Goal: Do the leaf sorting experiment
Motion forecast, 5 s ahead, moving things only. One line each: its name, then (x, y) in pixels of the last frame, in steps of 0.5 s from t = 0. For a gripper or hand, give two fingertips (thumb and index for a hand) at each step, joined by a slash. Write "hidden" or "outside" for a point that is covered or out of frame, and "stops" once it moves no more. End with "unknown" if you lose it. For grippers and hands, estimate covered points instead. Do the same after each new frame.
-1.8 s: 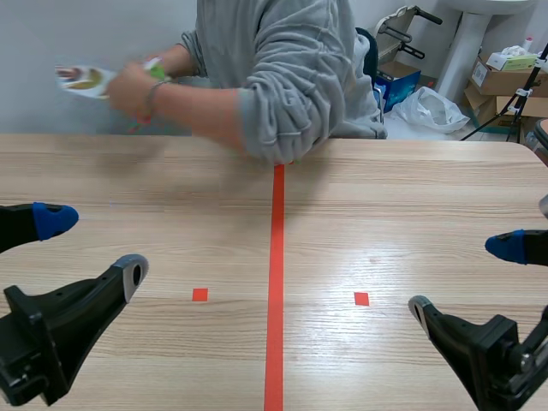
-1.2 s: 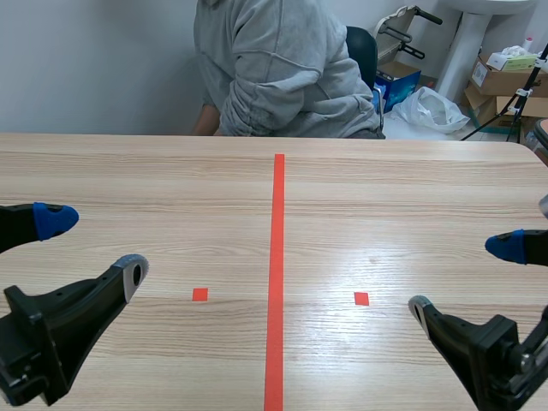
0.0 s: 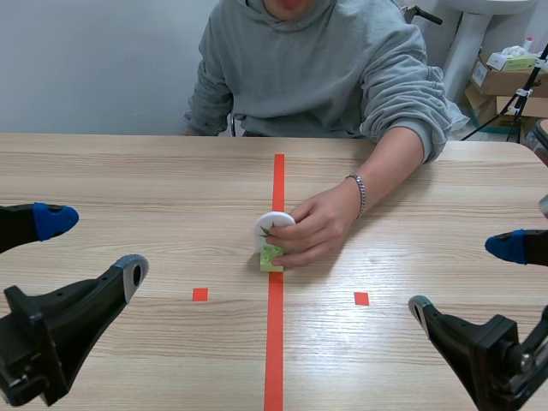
white maple-leaf card with green brick: (275, 241) (275, 239) (275, 238) (275, 238) (275, 238) (275, 238) (275, 238) (275, 238) (276, 239) (277, 239) (207, 221)
hand on the right: (283, 219)/(270, 231) (286, 180)/(282, 190) (290, 141)/(294, 149) (298, 134)/(304, 141) (305, 135)/(310, 142) (302, 135)/(306, 143) (298, 136)/(301, 143) (296, 136)/(299, 144) outside outside outside
robot's left gripper: (74, 221)/(135, 258) (74, 221)/(135, 258) (74, 221)/(135, 258) (74, 221)/(135, 258) (81, 217)/(136, 264) (184, 214)/(217, 253) (258, 205)/(291, 239) (270, 204)/(304, 238) (281, 216)/(290, 225) (287, 217)/(288, 218) (271, 204)/(272, 205)

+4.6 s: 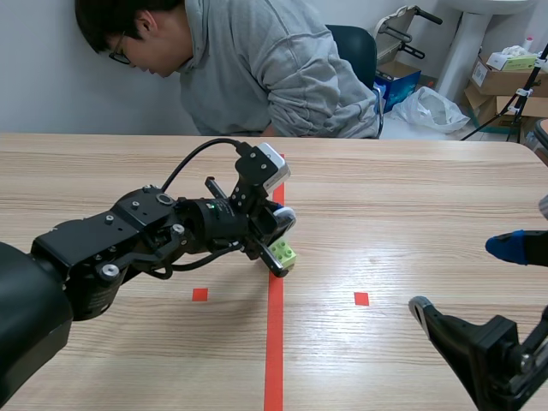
white maple-leaf card with green brick: (277, 239) (190, 217) (102, 194) (99, 198) (99, 203) stops
white compound-leaf card with green brick: hidden hidden (217, 133) hidden hidden hidden (232, 124) (266, 150) (278, 215) (280, 220) (281, 221)
hand on the left: outside outside outside outside outside (215, 135)/(203, 139) (232, 117)/(225, 123) (263, 139)/(253, 148) (283, 185)/(260, 196) (298, 147)/(264, 156) outside
robot's left gripper: (287, 217)/(288, 217) (240, 193)/(241, 193) (92, 174)/(93, 174) (82, 168)/(83, 168) (88, 183)/(94, 184) (64, 177)/(124, 185) (62, 204)/(128, 249) (56, 242)/(130, 307) (32, 234)/(107, 293) stops

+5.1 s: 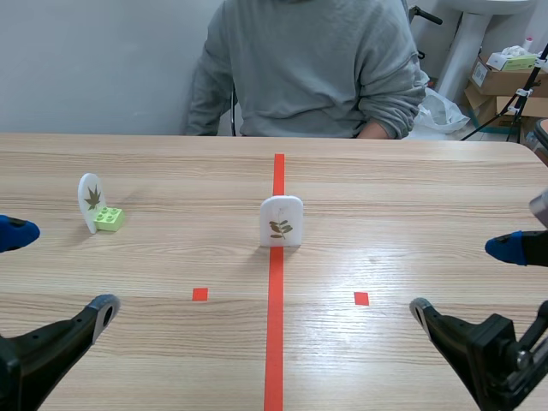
white compound-leaf card with green brick: (281, 221) (281, 221) (281, 221) (281, 221) (281, 221) (281, 221) (281, 221) (280, 224) (279, 232) (318, 214) (443, 164)
robot's left gripper: (33, 236)/(107, 295) (33, 236)/(107, 295) (33, 236)/(107, 295) (29, 240)/(107, 294) (27, 260)/(103, 316) (23, 264)/(104, 311) stops
robot's right gripper: (426, 296)/(498, 247) (426, 296)/(498, 247) (429, 301)/(501, 248) (440, 313)/(511, 257) (407, 253)/(457, 211) (300, 236)/(337, 194) (245, 256)/(281, 210) (257, 243)/(277, 217) (271, 232)/(274, 228) (310, 208)/(313, 206) (462, 148)/(466, 147)

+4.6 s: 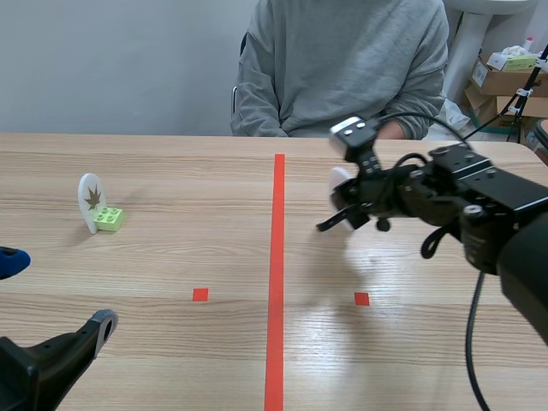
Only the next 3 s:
white compound-leaf card with green brick: (348, 198) (467, 155) (485, 215) (497, 218) (504, 220) stops
robot's left gripper: (23, 264)/(104, 311) (24, 260)/(105, 307) (25, 250)/(106, 296) (24, 258)/(105, 305) stops
robot's right gripper: (348, 191)/(351, 190) (461, 153)/(465, 153) (482, 208)/(486, 208) (464, 214)/(505, 221) (473, 190)/(532, 195) (484, 237)/outside (505, 295)/outside

